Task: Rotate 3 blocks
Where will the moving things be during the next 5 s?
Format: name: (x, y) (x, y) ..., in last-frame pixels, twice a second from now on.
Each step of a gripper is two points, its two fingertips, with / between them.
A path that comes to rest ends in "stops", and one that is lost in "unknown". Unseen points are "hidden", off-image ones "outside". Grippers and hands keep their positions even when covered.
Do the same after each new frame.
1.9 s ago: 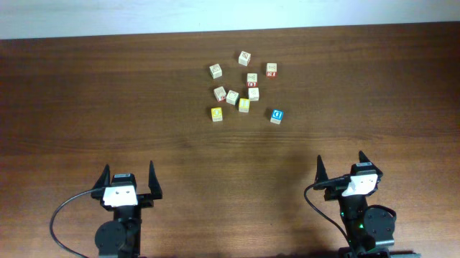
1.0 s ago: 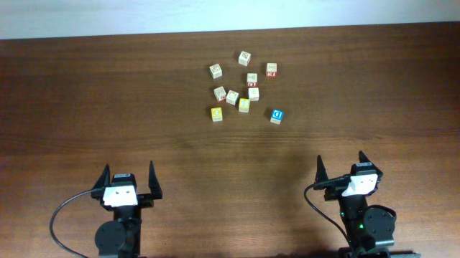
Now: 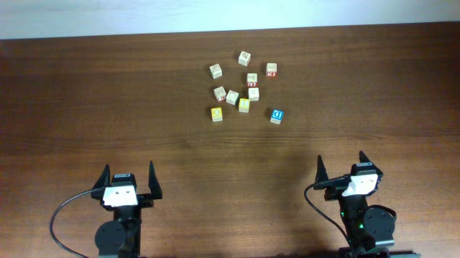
robot's left gripper: (109, 167)/(149, 162) (106, 164)/(147, 160) (100, 161)/(143, 157) (106, 140)/(149, 143) (124, 101)/(163, 111) (144, 100)/(177, 106) (149, 108)/(180, 106) (173, 94)/(191, 90) (175, 92)/(193, 88) (199, 99)/(213, 97) (211, 107)/(223, 107)
robot's right gripper: (320, 158)/(358, 153) (322, 156)/(360, 151) (324, 155)/(363, 150) (322, 157)/(361, 149) (322, 140)/(362, 131) (294, 114)/(325, 110) (285, 111)/(312, 112) (296, 88)/(321, 97) (272, 98)/(291, 105) (273, 104)/(288, 109) (272, 112)/(281, 115)

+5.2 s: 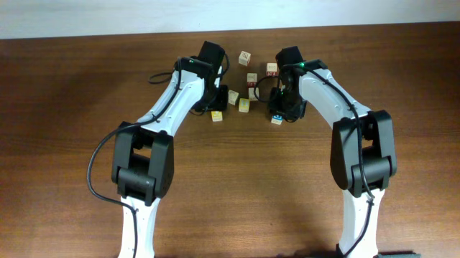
yellow block with round letter: (217, 115) (216, 117) (211, 127) (207, 136) (206, 140) stops
pale yellow letter block: (244, 105) (244, 105) (244, 105) (244, 105) (244, 105) (244, 105) (243, 110) (240, 120) (236, 131) (234, 138) (232, 138)
blue letter D block: (277, 117) (277, 121) (276, 136) (275, 149) (271, 152) stops
robot's left gripper: (210, 107)/(223, 106) (215, 114)/(224, 114) (211, 122)/(218, 123) (205, 138)/(212, 138) (192, 140)/(223, 142) (164, 71)/(200, 69) (109, 59)/(146, 48) (109, 60)/(146, 49) stops
robot's right gripper: (272, 113)/(281, 115) (273, 113)/(280, 115) (277, 128)/(283, 130) (269, 148)/(275, 148) (265, 148)/(278, 149) (263, 94)/(281, 96) (235, 95)/(252, 96) (240, 101)/(248, 101) (243, 119)/(250, 120) (229, 142)/(238, 142) (249, 115)/(261, 116)

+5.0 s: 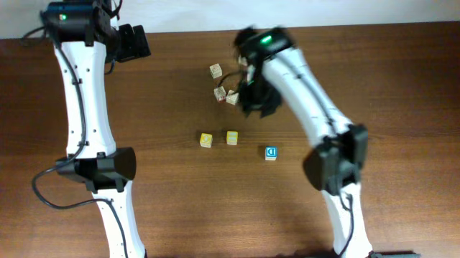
blue letter D block: (271, 153) (271, 153) (271, 153) (269, 151) (262, 147) (256, 142) (247, 138) (242, 138) stops
robot's right gripper: (249, 115)/(261, 116) (266, 139)/(279, 139) (266, 155)/(275, 154) (264, 154)/(279, 153) (267, 157)/(277, 156) (253, 147)/(262, 148) (240, 136)/(249, 137) (236, 141)/(246, 142) (234, 138)/(249, 140) (197, 122)/(204, 122) (185, 140)/(193, 139)

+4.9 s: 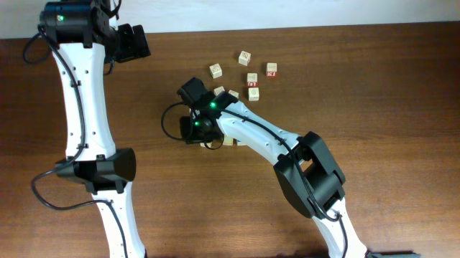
yellow block with round letter: (206, 140) (208, 140) (213, 139) (215, 138) (219, 138) (224, 137) stops
pale yellow letter block: (228, 138) (228, 138) (228, 138) (228, 138) (231, 138) (235, 137) stops
robot's right gripper: (185, 139)/(192, 138) (194, 144)/(201, 143) (196, 138)/(204, 137) (199, 134)/(207, 132) (201, 137)/(208, 135) (208, 137)/(216, 136) (214, 110)/(223, 109) (234, 116)/(243, 115) (228, 120)/(237, 119) (230, 126)/(238, 125) (229, 128)/(237, 128)

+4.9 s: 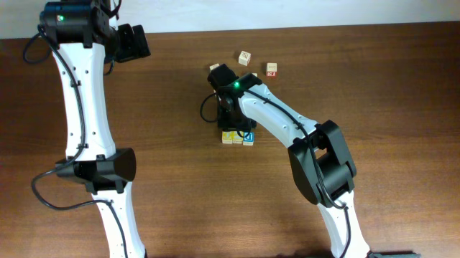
robot's left gripper: (106, 61)/(144, 50) (106, 61)/(144, 50) (106, 61)/(144, 50) (106, 61)/(144, 50) (118, 59)/(141, 52) (167, 72)/(167, 72) (168, 77)/(168, 77) (188, 100)/(188, 100) (209, 132)/(209, 132) (205, 130)/(205, 130) (204, 129)/(204, 129)
robot's right gripper: (229, 128)/(237, 127) (229, 129)/(237, 129) (234, 121)/(243, 121) (276, 64)/(288, 67) (331, 44)/(346, 46) (305, 99)/(310, 100) (302, 104)/(306, 105) (296, 102)/(300, 103) (275, 135)/(275, 135) (263, 133)/(263, 133) (254, 123)/(255, 123)

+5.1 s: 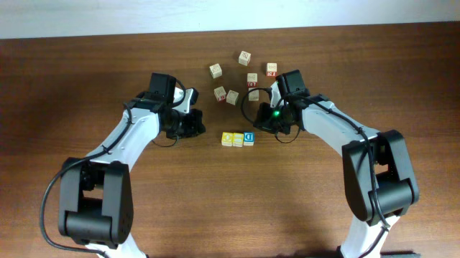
robot's left gripper: (204, 129)/(204, 129) (206, 130)/(206, 130) (208, 130)/(208, 130) (208, 130)/(208, 130) (208, 130)/(208, 130) (208, 130)/(208, 130) (208, 130)/(208, 130) (208, 130)/(208, 130) (212, 130)/(212, 130) (214, 136)/(214, 136) (215, 136)/(215, 136)
robot's right gripper: (254, 124)/(254, 124) (247, 127)/(247, 127) (247, 129)/(247, 129) (246, 129)/(246, 129) (245, 129)/(245, 129) (245, 130)/(245, 130) (249, 118)/(249, 118) (290, 120)/(290, 121) (274, 131)/(274, 131) (268, 134)/(268, 134) (262, 137)/(262, 137)

